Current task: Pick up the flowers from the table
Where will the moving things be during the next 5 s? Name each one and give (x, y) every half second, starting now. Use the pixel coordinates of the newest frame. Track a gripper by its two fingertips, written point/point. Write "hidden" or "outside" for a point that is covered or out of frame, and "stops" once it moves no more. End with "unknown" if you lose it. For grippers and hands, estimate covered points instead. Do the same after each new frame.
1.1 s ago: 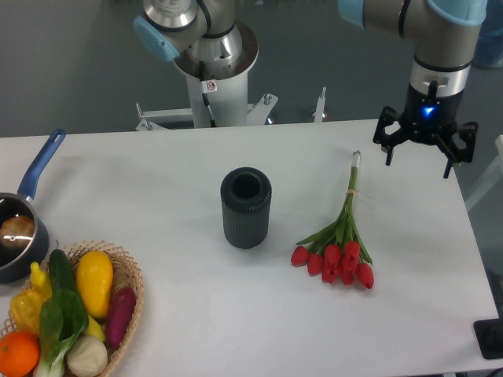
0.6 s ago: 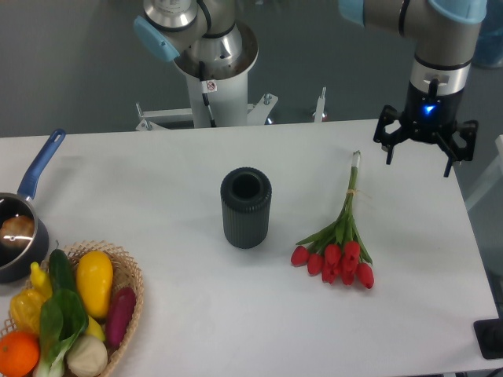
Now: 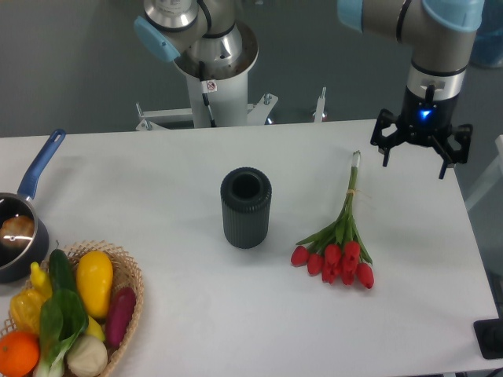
gripper: (439, 174)/(387, 163) (423, 178)/(375, 166) (401, 188)/(357, 175) (370, 214)/(330, 196) (366, 220)/(328, 202) (365, 225)/(327, 207) (364, 228)/(327, 210) (363, 234)/(326, 216) (363, 234)/(329, 217) (359, 233)/(331, 220) (356, 232)/(334, 222)

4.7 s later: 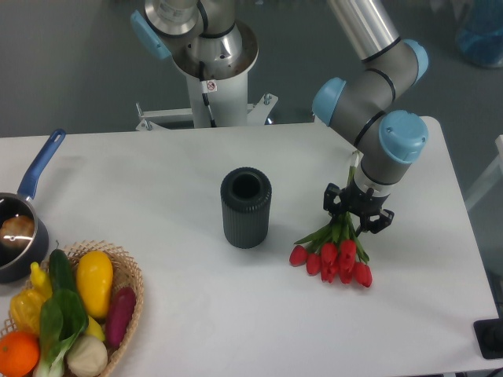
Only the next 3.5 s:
red tulip bouquet: (337, 241) (339, 242) (340, 243) (345, 247) (354, 258) (358, 269) (369, 270) (381, 260)
gripper: (357, 233)/(333, 221) (354, 232)/(336, 223) (353, 231)/(340, 224) (357, 231)/(343, 224) (371, 230)/(357, 223) (375, 244)/(358, 237) (383, 243)/(364, 236) (393, 237)/(373, 229)

